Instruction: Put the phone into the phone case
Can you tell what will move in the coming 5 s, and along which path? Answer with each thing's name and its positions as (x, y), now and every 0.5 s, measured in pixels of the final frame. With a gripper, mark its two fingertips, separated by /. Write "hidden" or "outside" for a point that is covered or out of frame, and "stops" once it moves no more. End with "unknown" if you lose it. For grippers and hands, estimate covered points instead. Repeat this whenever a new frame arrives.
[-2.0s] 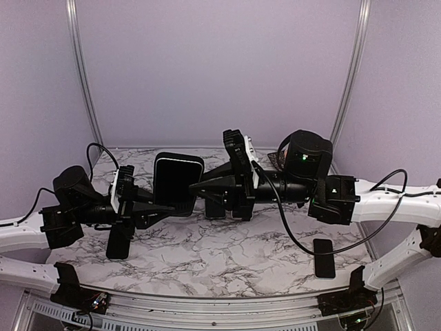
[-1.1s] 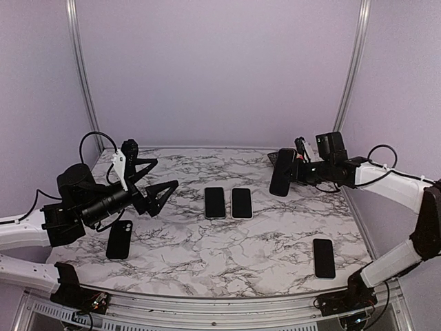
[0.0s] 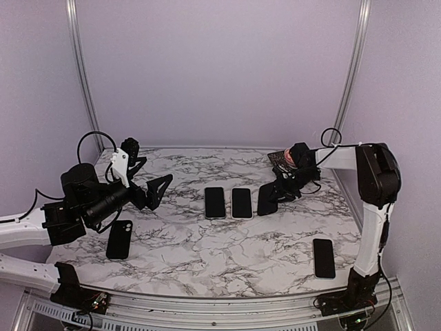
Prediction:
black phone with silver edge: (324, 258) (324, 258) (324, 258) (315, 260) (290, 265) (269, 261) stops
black case with camera cutout: (119, 239) (119, 239) (119, 239) (119, 239) (119, 239) (119, 239) (120, 239) (131, 242) (164, 258) (190, 261) (191, 260)
robot's left gripper: (146, 160)/(172, 177) (146, 160)/(172, 177) (147, 160)/(172, 178) (147, 160)/(172, 178) (153, 167)/(179, 180) (123, 213)/(149, 213) (116, 236)/(130, 235) (133, 238)/(133, 238) (168, 262)/(168, 262) (190, 256)/(212, 266) (155, 251)/(163, 254)
robot's right gripper: (269, 199)/(275, 201) (299, 195)/(324, 196) (311, 250)/(338, 253) (304, 256)/(325, 258) (279, 264)/(300, 262) (257, 262)/(277, 255) (257, 263)/(275, 255) (257, 264)/(276, 255) (258, 263)/(277, 253) (254, 262)/(279, 250) (249, 232)/(273, 224)

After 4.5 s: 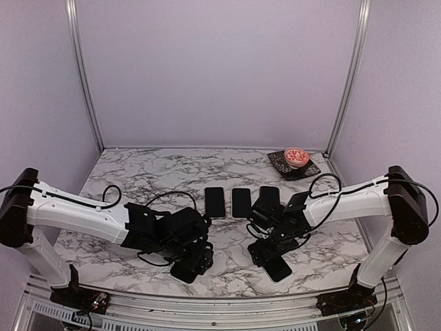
black phone with silver edge: (271, 260) (271, 260) (271, 260) (271, 260) (271, 260) (271, 259) (264, 244) (250, 251) (235, 257) (223, 262) (225, 264)
black case with camera cutout: (191, 261) (191, 260) (198, 261) (203, 263) (203, 263) (204, 263) (221, 262) (222, 263) (223, 264) stops
robot's left gripper: (189, 254)/(211, 264) (155, 253)/(161, 256) (178, 267)/(180, 269) (186, 251)/(190, 254) (168, 256)/(174, 259) (187, 269)/(192, 273) (203, 268)/(208, 273) (153, 219)/(172, 224) (150, 222)/(171, 227) stops
robot's right gripper: (254, 262)/(279, 250) (249, 231)/(271, 225) (234, 236)/(260, 229) (253, 256)/(278, 246) (258, 266)/(280, 251) (259, 263)/(276, 253) (250, 243)/(270, 235) (203, 247)/(223, 235) (208, 256)/(227, 243) (206, 255)/(225, 241) (214, 264)/(232, 250)

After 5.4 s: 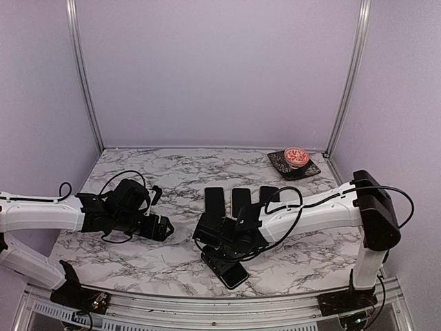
black phone with silver edge: (225, 266) (225, 266) (226, 266) (226, 265) (223, 256) (218, 244) (207, 229) (194, 214) (188, 223) (187, 221) (189, 213)
black case with camera cutout: (225, 266) (225, 266) (226, 266) (226, 265) (223, 257) (218, 244) (207, 229) (194, 213) (188, 222) (187, 220) (189, 212)
robot's left gripper: (151, 225)/(173, 230) (152, 224)/(173, 230) (152, 223)/(173, 229) (155, 226)/(175, 230) (183, 237)/(201, 235) (208, 230)/(211, 230) (204, 229)/(205, 229) (185, 204)/(185, 206) (178, 215)/(178, 217) (179, 193)/(176, 219) (179, 190)/(179, 192)
robot's right gripper: (213, 267)/(231, 254) (208, 271)/(234, 254) (217, 277)/(240, 261) (218, 274)/(237, 262) (214, 264)/(234, 253) (207, 251)/(227, 240) (213, 247)/(239, 230) (221, 218)/(232, 178) (193, 238)/(193, 218) (193, 229)/(194, 226) (193, 223)/(193, 220)

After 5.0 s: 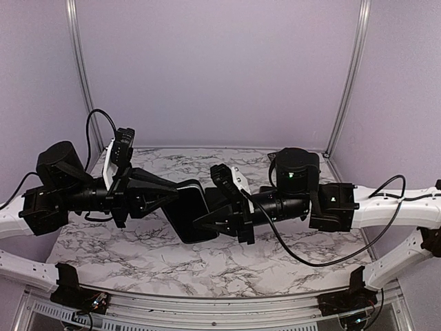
black phone with silver edge: (189, 212) (189, 199) (190, 191) (192, 199) (193, 203) (192, 202) (190, 199) (214, 177) (176, 193) (175, 204) (175, 205)
black case with camera cutout: (189, 212) (189, 197) (190, 190) (192, 199) (193, 202) (192, 201) (190, 197) (214, 177) (176, 193) (175, 205) (175, 206)
robot's left gripper: (179, 190)/(179, 192) (184, 207)/(185, 221) (198, 210)/(198, 223) (197, 224)/(197, 226) (197, 223)/(197, 226) (196, 222)/(197, 224) (195, 220)/(195, 223) (175, 178)/(197, 199) (120, 174)/(147, 180) (116, 179)/(143, 185) (118, 183)/(144, 189)
robot's right gripper: (193, 223)/(193, 220) (195, 212)/(195, 208) (195, 205)/(195, 201) (186, 193)/(186, 166) (199, 206)/(202, 168) (205, 201)/(206, 178) (200, 206)/(202, 189) (215, 181)/(216, 181) (178, 195)/(179, 195) (179, 200)/(186, 203) (179, 188)/(180, 188)

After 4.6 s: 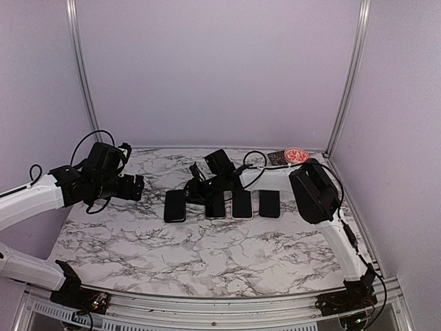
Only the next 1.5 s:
robot's right gripper: (180, 197)/(188, 201) (177, 192)/(177, 192) (181, 215)/(182, 215) (193, 179)/(204, 180)

